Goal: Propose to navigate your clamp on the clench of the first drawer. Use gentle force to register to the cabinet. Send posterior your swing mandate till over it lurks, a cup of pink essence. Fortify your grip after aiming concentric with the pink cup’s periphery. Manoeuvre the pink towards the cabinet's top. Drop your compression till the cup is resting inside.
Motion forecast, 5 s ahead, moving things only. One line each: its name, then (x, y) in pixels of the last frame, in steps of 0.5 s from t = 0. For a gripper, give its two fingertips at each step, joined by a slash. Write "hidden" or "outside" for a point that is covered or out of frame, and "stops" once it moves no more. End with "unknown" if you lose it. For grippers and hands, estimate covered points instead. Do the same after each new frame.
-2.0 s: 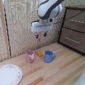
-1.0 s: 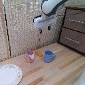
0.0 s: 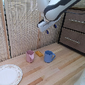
gripper: (55, 27)/(48, 32) (57, 24)/(50, 29) (59, 20)/(52, 27) (61, 18)/(55, 26) (62, 17)/(58, 25) (67, 17)/(63, 25) (73, 16)/(69, 25) (79, 17)/(74, 25) (82, 17)/(77, 25) (81, 18)/(77, 24) (80, 21)/(79, 22)

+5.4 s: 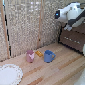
brown drawer with metal handle: (76, 21) (74, 22) (72, 24) (71, 25) stops
gripper: (79, 20)/(78, 21) (76, 20)/(75, 22) (70, 24)/(70, 25) (70, 25)/(69, 27) (70, 17)/(67, 26) (68, 13)/(64, 22) (64, 16)/(59, 25) (59, 21)/(53, 29) (54, 25)/(48, 31) (50, 29)/(42, 34) (44, 34)/(36, 36)

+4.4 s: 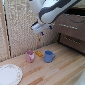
pink cup: (30, 56) (30, 56) (30, 56) (30, 56) (30, 56) (30, 56) (30, 56) (30, 56) (30, 56) (31, 56) (31, 51)
gripper: (50, 29)/(43, 34) (45, 33)/(37, 36) (40, 38)/(32, 39) (38, 41)/(30, 42) (38, 45)/(31, 47) (38, 49)/(30, 51) (38, 51)/(32, 53) (39, 52)/(32, 54) (38, 54)/(33, 56) (35, 55)/(35, 55) (35, 51)/(34, 51)

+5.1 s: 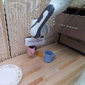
pink cup: (31, 50) (34, 41) (39, 30) (45, 19) (50, 13) (55, 7) (59, 1) (65, 1) (68, 3) hidden hidden
gripper: (35, 49)/(34, 49) (38, 40)/(37, 40) (44, 29)/(43, 29) (50, 19)/(50, 19) (55, 7)/(55, 7) outside outside outside (75, 0)/(74, 0) (74, 7)/(74, 7) (75, 10)/(74, 10)

